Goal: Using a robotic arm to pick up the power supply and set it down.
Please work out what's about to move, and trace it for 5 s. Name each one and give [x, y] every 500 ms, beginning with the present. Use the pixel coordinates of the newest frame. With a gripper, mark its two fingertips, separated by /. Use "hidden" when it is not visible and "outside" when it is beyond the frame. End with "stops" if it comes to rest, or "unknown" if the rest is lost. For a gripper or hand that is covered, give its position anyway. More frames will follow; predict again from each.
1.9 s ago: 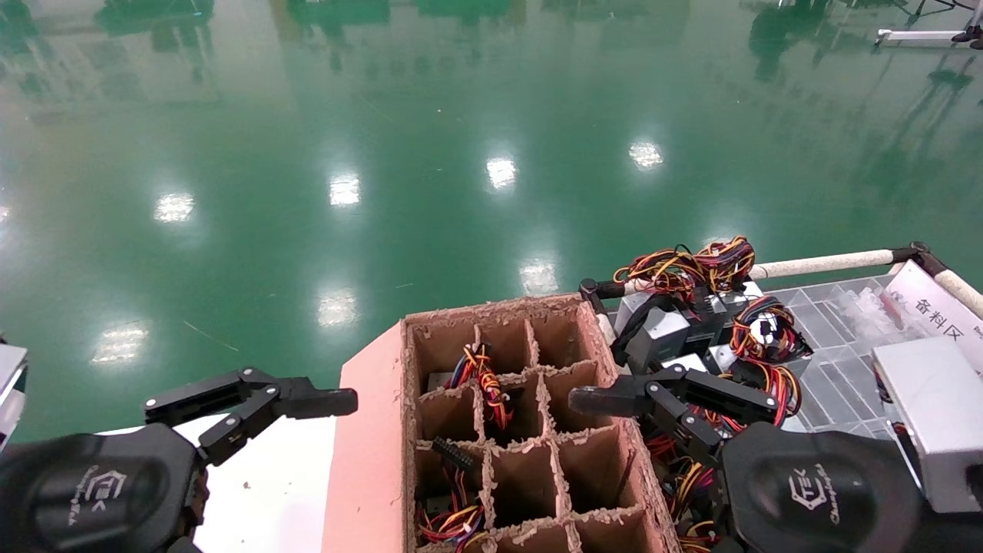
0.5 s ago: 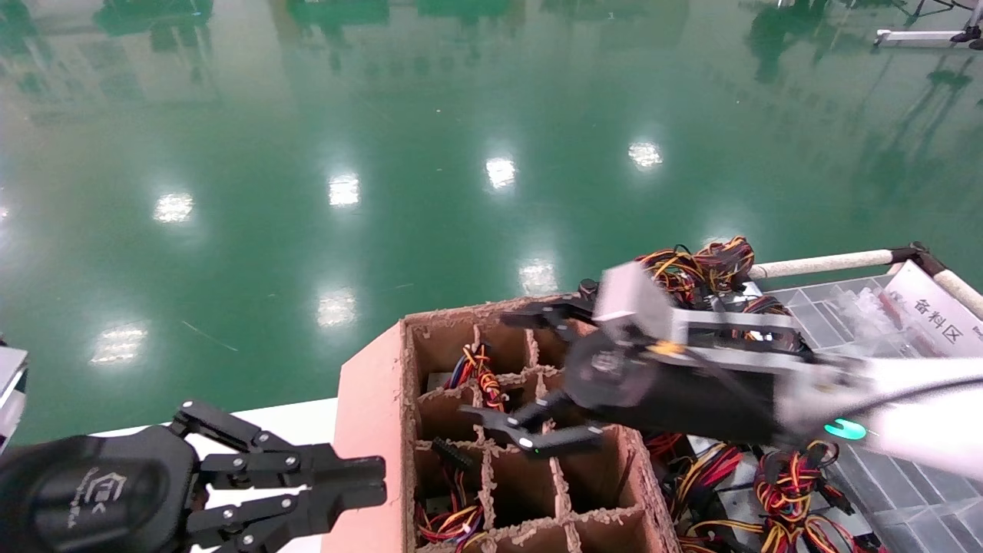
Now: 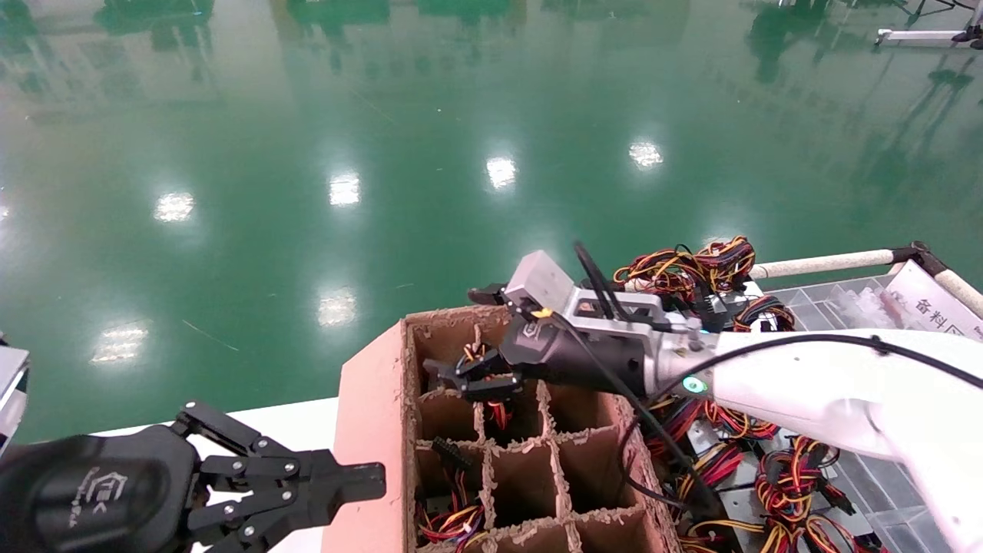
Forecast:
grey power supply with colored cables: [458, 395] [458, 395] [458, 395] [458, 395] [458, 398] [458, 384] [465, 281] [665, 226] [879, 306] [876, 361] [905, 367]
left gripper: [384, 473]/[386, 488] [384, 473]/[386, 488] [384, 473]/[386, 488] [386, 456]/[387, 502] [376, 424]/[379, 548] [361, 406]/[346, 551] [356, 401]/[336, 551] stops
right gripper: [467, 293]/[425, 366] [482, 320]/[433, 378] [475, 339]/[435, 390] [481, 355]/[445, 386] [467, 367]/[456, 378] [464, 324]/[453, 336] [490, 140]/[479, 151] [707, 38]/[699, 54] [952, 135]/[942, 147] [959, 212]/[949, 222] outside

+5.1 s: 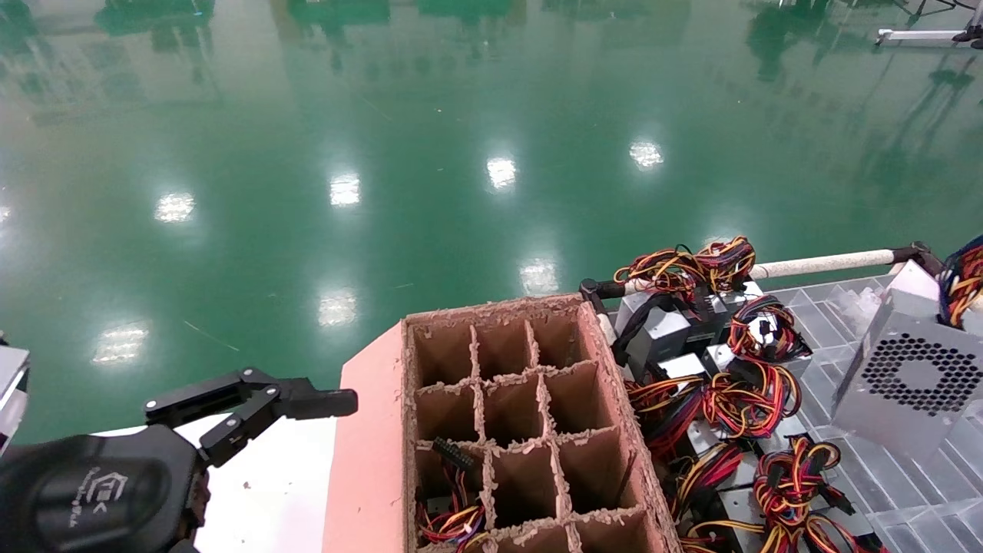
grey power supply with colored cables: [912, 366] [889, 412] [845, 410] [827, 400] [827, 400] [834, 406] [841, 411] [849, 421] [861, 437] [872, 453] [868, 457]
right gripper: outside [949, 298]/[943, 310] [856, 309]/[853, 323] [820, 311]/[817, 324] [823, 306]/[820, 318] outside outside outside outside outside outside

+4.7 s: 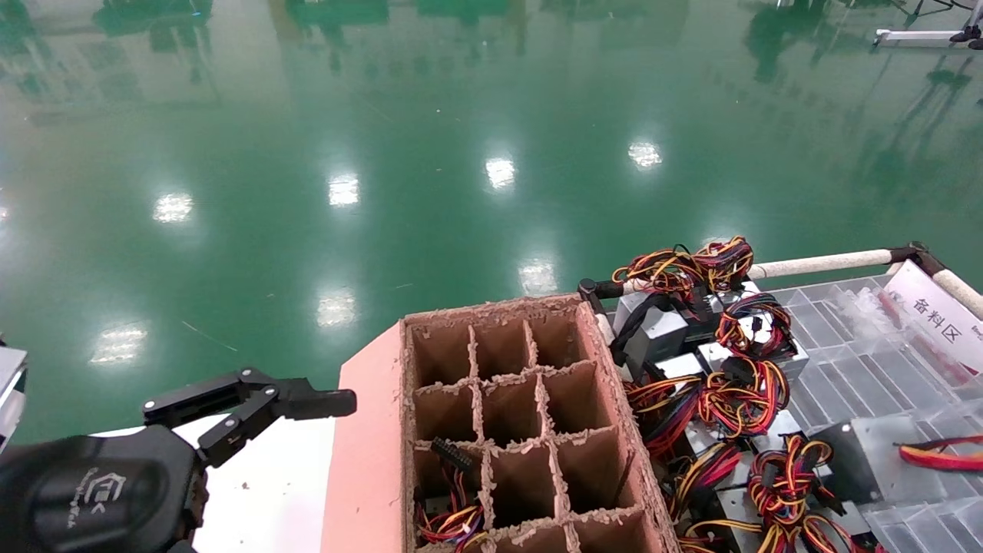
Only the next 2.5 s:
grey power supply with colored cables: [877, 459] [862, 456] [846, 453] [852, 454] [858, 456] [862, 456]

